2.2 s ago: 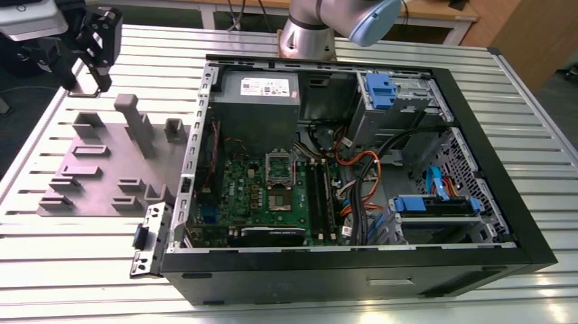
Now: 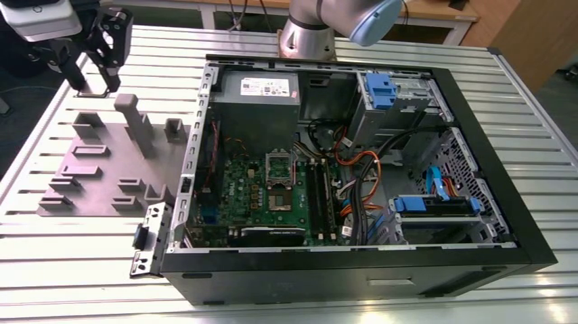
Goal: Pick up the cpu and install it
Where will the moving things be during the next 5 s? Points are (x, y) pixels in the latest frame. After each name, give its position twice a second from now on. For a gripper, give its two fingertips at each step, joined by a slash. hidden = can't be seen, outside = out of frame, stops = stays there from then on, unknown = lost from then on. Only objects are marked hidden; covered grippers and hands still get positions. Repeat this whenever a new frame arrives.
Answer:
square silver CPU: (94, 88) (96, 88) (97, 88) (99, 88) (100, 88) (102, 88) (103, 88) stops
gripper: (116, 93)/(86, 92) (118, 93)/(87, 92) (119, 93)/(89, 92) (121, 93)/(90, 92) (123, 93)/(92, 92) (124, 93)/(93, 92) (125, 93)/(95, 92) stops

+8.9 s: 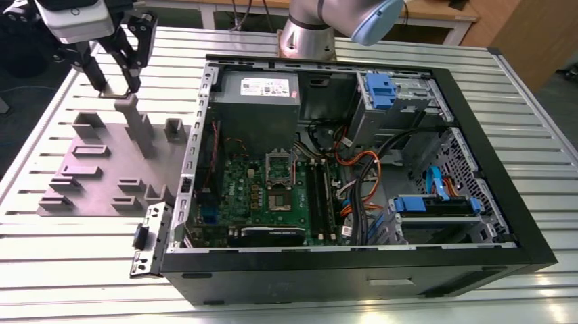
square silver CPU: (115, 88) (116, 88) (117, 88) (118, 88) (120, 88) (121, 88) (122, 88) (123, 89) (125, 89) stops
gripper: (137, 94)/(106, 92) (138, 94)/(107, 92) (139, 94)/(109, 92) (140, 94)/(110, 92) (141, 94)/(111, 92) (142, 94)/(112, 92) (143, 94)/(113, 92) (145, 94)/(114, 92) (146, 94)/(116, 92) stops

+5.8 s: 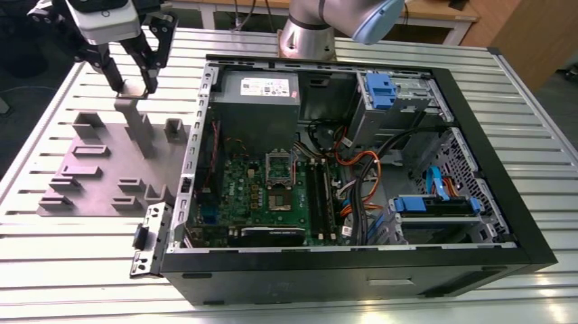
square silver CPU: (132, 89) (134, 89) (137, 89) (139, 89) (141, 89) (143, 89) (145, 90) (147, 90) (149, 90) stops
gripper: (154, 94)/(124, 92) (156, 94)/(126, 92) (158, 94)/(128, 92) (160, 94)/(130, 93) (162, 94)/(132, 93) (164, 94)/(134, 93) (166, 94)/(136, 93) (168, 94)/(137, 93) stops

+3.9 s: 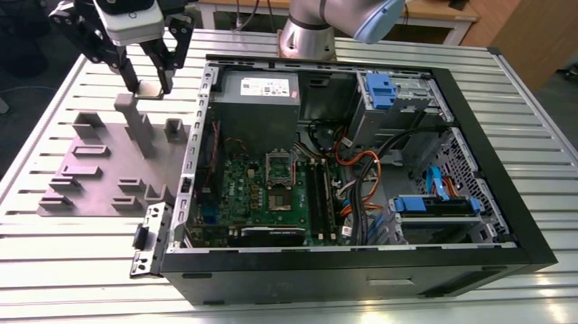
square silver CPU: (149, 90) (150, 90) (152, 90) (153, 90) (154, 90) (155, 90) (156, 90) (157, 92) (159, 93) (161, 93) (164, 93)
gripper: (169, 94)/(139, 93) (171, 94)/(141, 93) (172, 94)/(142, 93) (173, 94)/(143, 93) (174, 94)/(144, 93) (176, 94)/(146, 93) (176, 95)/(147, 93) (176, 97)/(146, 96) (178, 97)/(148, 96) (180, 98)/(150, 96) (184, 98)/(153, 96)

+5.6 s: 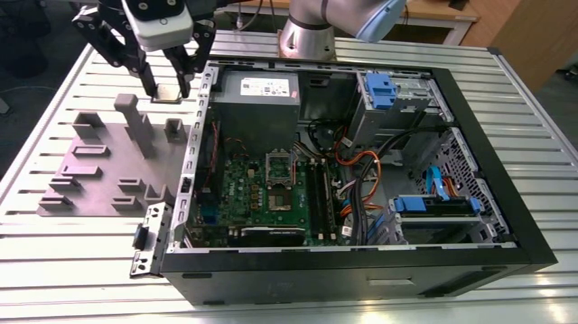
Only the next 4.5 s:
square silver CPU: (167, 93) (169, 93) (172, 93) (174, 93) (177, 93) (180, 94) (182, 94) (183, 94) stops
gripper: (187, 98)/(157, 96) (190, 98)/(160, 96) (192, 98)/(162, 96) (195, 98)/(165, 96) (197, 98)/(167, 96) (199, 98)/(169, 96) (201, 98)/(171, 96) (203, 98)/(173, 96) stops

